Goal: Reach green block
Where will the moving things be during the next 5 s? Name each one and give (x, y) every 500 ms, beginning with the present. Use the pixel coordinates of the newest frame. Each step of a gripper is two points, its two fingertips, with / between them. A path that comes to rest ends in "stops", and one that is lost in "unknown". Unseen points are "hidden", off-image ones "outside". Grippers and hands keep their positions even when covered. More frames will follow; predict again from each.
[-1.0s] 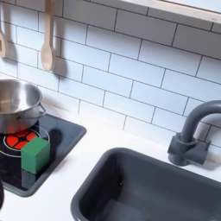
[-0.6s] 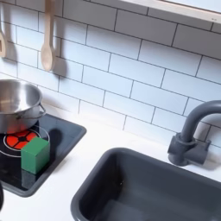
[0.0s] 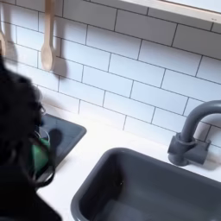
gripper: outside outside/(35, 205) outside/(32, 178) outside/(35, 150) outside/(33, 137) (7, 127)/(38, 135) (13, 131)/(42, 140) (22, 136)/(50, 145) (24, 142)/(52, 150) (23, 148)/(50, 157) (24, 151)/(50, 161)

